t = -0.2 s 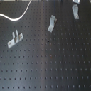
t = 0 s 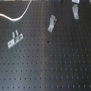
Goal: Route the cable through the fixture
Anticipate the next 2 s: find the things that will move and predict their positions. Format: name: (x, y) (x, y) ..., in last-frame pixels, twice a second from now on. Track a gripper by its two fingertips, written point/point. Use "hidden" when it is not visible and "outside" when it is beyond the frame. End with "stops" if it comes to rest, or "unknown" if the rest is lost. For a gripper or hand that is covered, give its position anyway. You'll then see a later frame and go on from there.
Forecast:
white cable: (19, 15) (19, 15) (20, 15) (24, 15) (28, 14)
robot gripper: (76, 3)/(76, 2) (84, 6)/(84, 4) (90, 8)/(89, 6) outside (76, 5)/(76, 4)

